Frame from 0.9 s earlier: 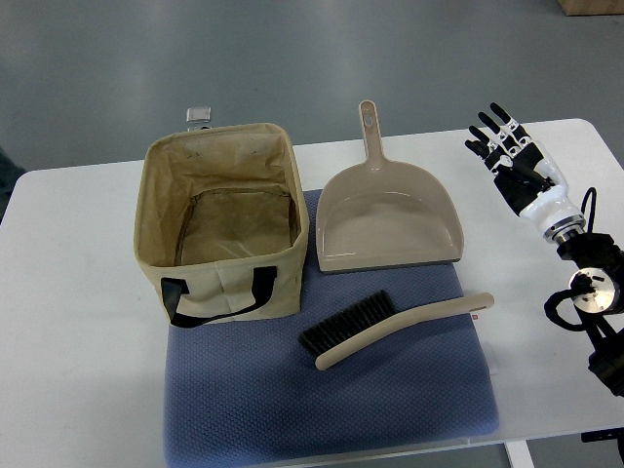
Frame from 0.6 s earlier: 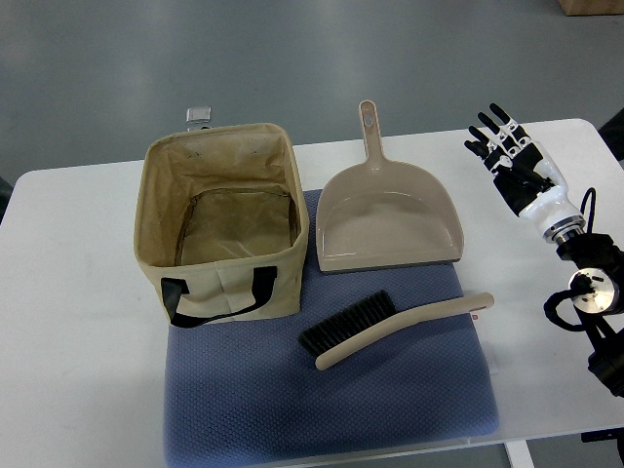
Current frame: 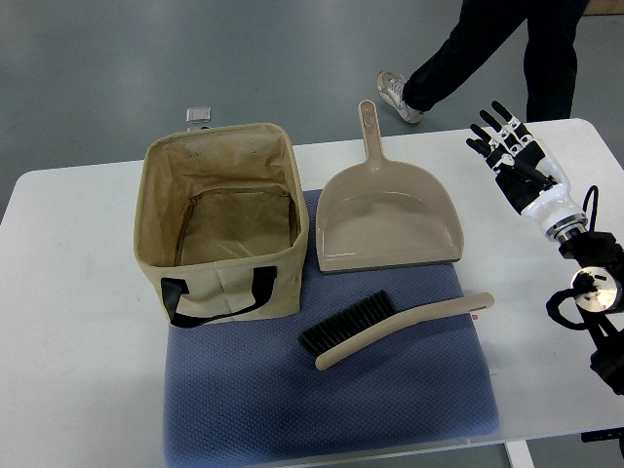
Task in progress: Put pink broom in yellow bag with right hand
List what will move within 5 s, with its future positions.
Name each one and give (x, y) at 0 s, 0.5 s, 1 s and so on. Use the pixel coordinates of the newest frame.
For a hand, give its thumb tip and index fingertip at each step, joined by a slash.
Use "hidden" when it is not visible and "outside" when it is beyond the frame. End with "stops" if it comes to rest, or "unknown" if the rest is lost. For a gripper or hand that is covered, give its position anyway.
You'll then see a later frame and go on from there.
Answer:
pink hand broom with black bristles: (388, 327) (388, 327) (388, 327) (388, 327) (388, 327) (388, 327) (388, 327) (388, 325) (386, 318) (384, 310) (400, 193)
white and black robot right hand: (477, 144)/(467, 141) (478, 143)/(468, 140) (474, 142)/(464, 139) (476, 143)/(469, 136) (477, 143)/(475, 133) (465, 203)/(450, 182) (449, 278)/(418, 245) (436, 333)/(394, 293) (435, 310)/(404, 284) (434, 286)/(415, 275) (455, 167)/(435, 156)

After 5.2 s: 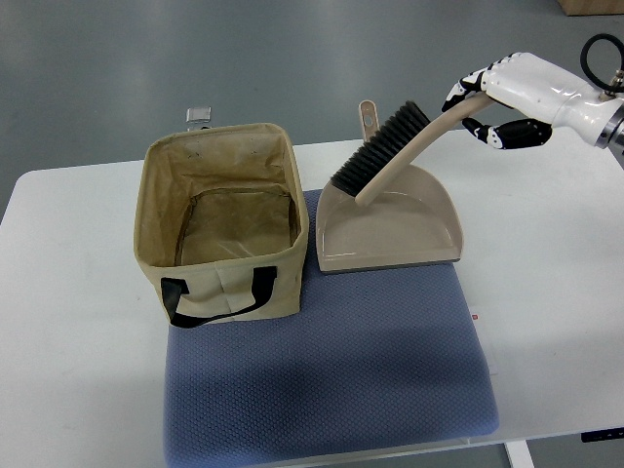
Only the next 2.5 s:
pink hand broom with black bristles: (406, 147) (353, 124) (281, 155) (259, 172) (248, 185) (242, 193)
white and black robot right hand: (463, 121)/(444, 109) (413, 92)/(391, 80) (337, 114)/(313, 104) (374, 122)/(362, 110) (438, 124)/(441, 111) (476, 126)/(487, 111)

